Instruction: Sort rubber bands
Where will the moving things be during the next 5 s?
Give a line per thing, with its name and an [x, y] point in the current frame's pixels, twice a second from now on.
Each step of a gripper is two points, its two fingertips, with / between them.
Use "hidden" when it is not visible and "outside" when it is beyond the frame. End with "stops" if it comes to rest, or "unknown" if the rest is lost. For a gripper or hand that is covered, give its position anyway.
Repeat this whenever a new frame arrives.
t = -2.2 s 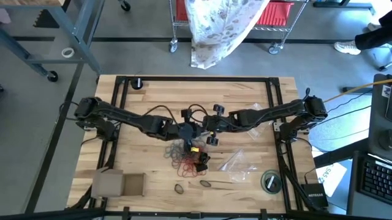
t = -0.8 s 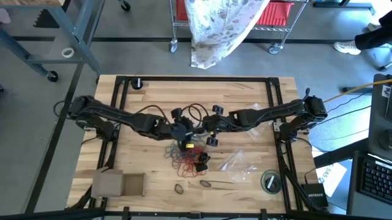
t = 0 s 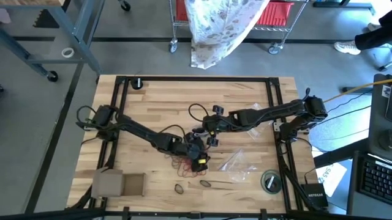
robot's left gripper: [203, 151]/[205, 156] [203, 151]/[204, 155] [204, 152]/[204, 152] [200, 129]/[200, 129] [201, 124]/[201, 124] [202, 129]/[202, 129] [205, 133]/[205, 133] [203, 132]/[204, 132] [200, 127]/[200, 127] [201, 131]/[201, 132] [198, 125]/[199, 125]

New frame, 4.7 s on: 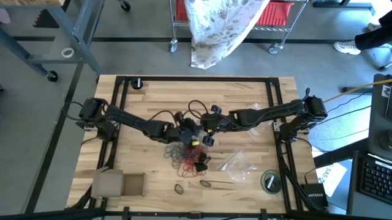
robot's left gripper: [197, 126]/[197, 127] [198, 124]/[199, 125] [194, 126]/[197, 132] [190, 131]/[192, 138] [183, 163]/[182, 171] [180, 180]/[178, 186] [181, 182]/[181, 183] [194, 140]/[194, 140] [197, 126]/[197, 126] [193, 126]/[194, 129] [191, 121]/[194, 129]

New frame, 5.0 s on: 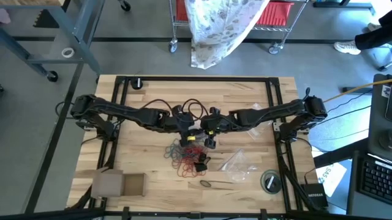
robot's right gripper: [200, 130]/[200, 130] [200, 130]/[200, 130] [199, 130]/[199, 130] [200, 129]/[200, 129] [202, 141]/[201, 135] [197, 138]/[197, 133] [197, 147]/[197, 142] [202, 145]/[202, 140] [213, 164]/[211, 159] [210, 163]/[209, 159] [209, 160]/[209, 160]

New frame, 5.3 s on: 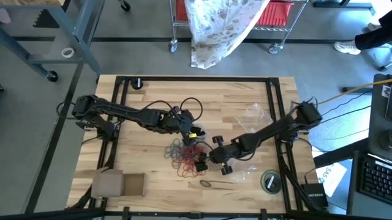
robot's right gripper: [212, 158]/[212, 158] [202, 138]/[202, 138] [201, 131]/[202, 130] [207, 145]/[207, 138] [206, 160]/[205, 153] [204, 158]/[204, 158] [205, 138]/[205, 138] [201, 132]/[201, 130] [205, 147]/[205, 140] [204, 155]/[204, 149] [204, 150]/[204, 150]

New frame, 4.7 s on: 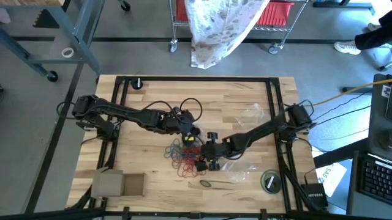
robot's right gripper: [203, 155]/[203, 150] [206, 147]/[206, 147] [200, 127]/[200, 127] [199, 129]/[199, 129] [198, 134]/[198, 134] [200, 125]/[200, 125] [199, 125]/[199, 125] [202, 133]/[203, 127] [203, 161]/[202, 156] [200, 163]/[200, 158] [202, 164]/[202, 162]

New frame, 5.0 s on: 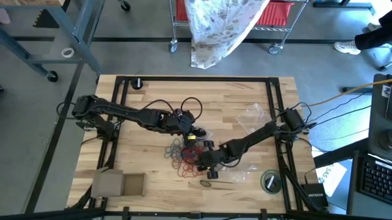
wide black rubber band: [202, 168] [202, 168] [202, 168] [202, 168] [202, 168] [202, 168] [202, 168] [203, 168] [205, 168] [205, 141] hidden
robot's right gripper: [202, 164]/[202, 162] [207, 162]/[206, 155] [206, 162]/[205, 159] [208, 152]/[208, 152] [204, 132]/[204, 132] [205, 133]/[206, 127] [206, 161]/[205, 153] [208, 172]/[207, 165] [207, 166]/[207, 166] [206, 139]/[206, 139] [204, 132]/[204, 131]

